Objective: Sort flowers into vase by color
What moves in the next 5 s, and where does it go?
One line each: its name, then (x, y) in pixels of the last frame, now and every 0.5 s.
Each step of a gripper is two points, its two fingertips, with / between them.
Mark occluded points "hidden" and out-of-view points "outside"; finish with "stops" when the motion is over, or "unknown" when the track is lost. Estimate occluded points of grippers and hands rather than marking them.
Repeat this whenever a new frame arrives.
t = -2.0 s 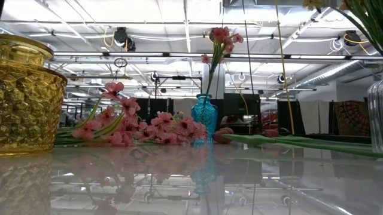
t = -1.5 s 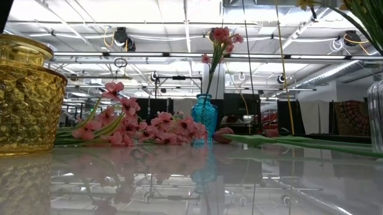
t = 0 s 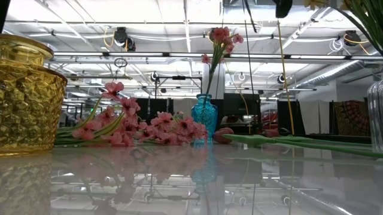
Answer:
yellow flower bunch: (250, 14) (239, 17) (231, 18) (234, 17) (249, 13) (272, 6) hidden hidden hidden hidden hidden

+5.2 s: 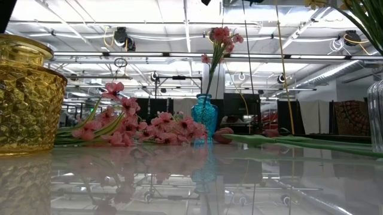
yellow flower bunch: hidden hidden hidden hidden hidden hidden (376, 13) (374, 16) (372, 19) (369, 21) (367, 23)
robot's left gripper: outside (260, 2)/(261, 1) (255, 2)/outside outside (228, 4)/outside (228, 5)/outside (226, 7)/outside (226, 11)/outside stops

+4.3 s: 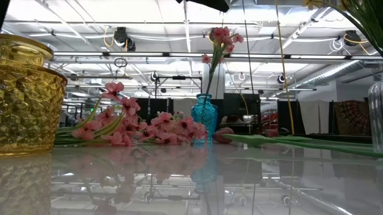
robot's left gripper: (227, 10)/outside (227, 10)/outside (227, 10)/outside (227, 10)/outside (217, 20)/(229, 11) (188, 52)/(193, 54) (175, 85)/(176, 86) (167, 109)/(166, 111) (157, 113)/(154, 117) (161, 124)/(155, 129) (159, 133)/(152, 138)
robot's right gripper: outside outside outside outside outside/(376, 17) outside outside outside outside outside/(262, 8) outside/(261, 5)

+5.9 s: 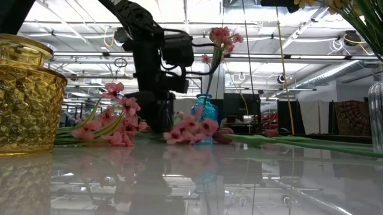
pink flower bunch: (185, 130) (191, 68) (170, 17) (196, 13) (211, 12) (215, 12) (218, 13) (225, 14) (228, 17) (229, 20) (229, 21)
robot's left gripper: (159, 134)/(158, 134) (164, 87)/(164, 87) outside outside outside outside outside outside outside outside outside
robot's right gripper: outside/(261, 4) outside/(261, 4) outside outside outside outside outside outside (219, 4)/(219, 4) (220, 7)/(220, 7) (219, 9)/(219, 9)

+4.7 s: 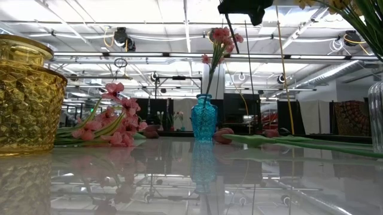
pink flower bunch: (230, 21) (229, 21) (220, 18) (204, 18) (194, 25) (193, 23) (193, 30) (191, 35) (192, 44) (191, 53) (188, 55)
robot's left gripper: outside outside outside outside outside (189, 2)/(190, 1) (194, 26)/(195, 25) (194, 38)/(195, 37) (197, 53)/(199, 52) (189, 73)/(196, 70) (169, 84)/(178, 81)
robot's right gripper: (220, 10)/(220, 10) (219, 8)/(219, 11) (218, 2)/(219, 11) outside/(230, 11) (242, 17)/(245, 24) (244, 10)/(248, 18) (244, 9)/(247, 18) (246, 10)/(248, 19) stops

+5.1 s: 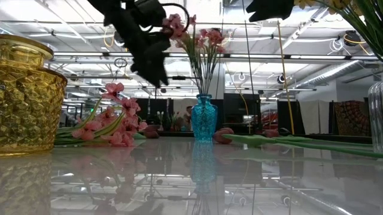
pink flower bunch: (187, 55) (184, 51) (182, 56) (179, 58) stops
robot's left gripper: (161, 87)/(169, 84) (153, 74)/(160, 69) (153, 41)/(156, 28) (132, 38)/(130, 16) (75, 69)/(73, 56) (58, 84)/(57, 80) (67, 106)/(71, 107) (57, 128)/(58, 128) (61, 126)/(63, 128) (54, 135)/(55, 137) (60, 134)/(60, 134)

